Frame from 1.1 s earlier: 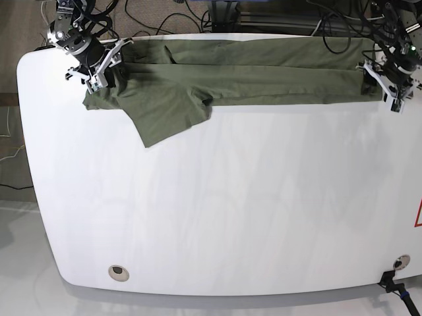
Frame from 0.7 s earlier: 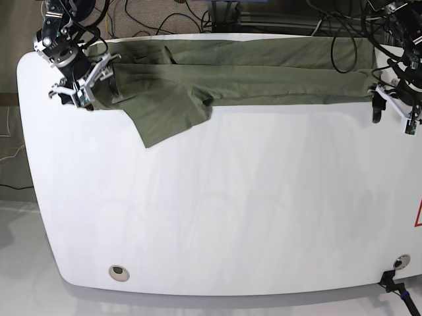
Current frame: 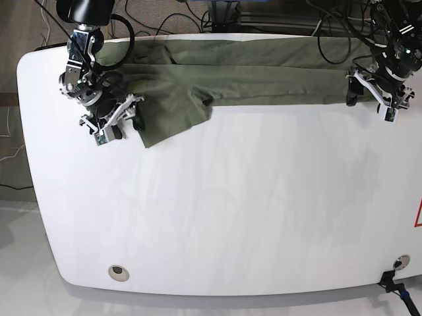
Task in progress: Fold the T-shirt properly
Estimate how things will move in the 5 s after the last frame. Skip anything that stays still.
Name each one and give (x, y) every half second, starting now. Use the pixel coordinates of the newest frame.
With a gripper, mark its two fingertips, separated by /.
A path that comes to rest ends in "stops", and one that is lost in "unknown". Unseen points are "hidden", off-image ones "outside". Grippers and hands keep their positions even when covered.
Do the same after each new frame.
olive green T-shirt: (222, 76) (223, 76) (224, 75) (224, 74) (225, 73) (225, 73) (225, 72) (225, 72) (225, 76) (224, 91) (223, 106)
robot's left gripper: (376, 115)/(350, 108) (377, 121)/(351, 114) (377, 121)/(351, 114) (377, 120)/(351, 114) (373, 121)/(347, 114) (373, 121)/(347, 113) (358, 127)/(331, 114) (331, 106)/(327, 104) (321, 93)/(317, 91) (320, 106)/(317, 104) (321, 128)/(318, 127)
robot's right gripper: (140, 134)/(121, 141) (158, 133)/(141, 138) (168, 130)/(157, 134) (162, 114)/(161, 114) (169, 83)/(168, 83) (180, 67)/(164, 78) (179, 84)/(153, 103) (159, 94)/(159, 95) (160, 77)/(159, 77) (158, 89)/(158, 90) (153, 116)/(152, 117)

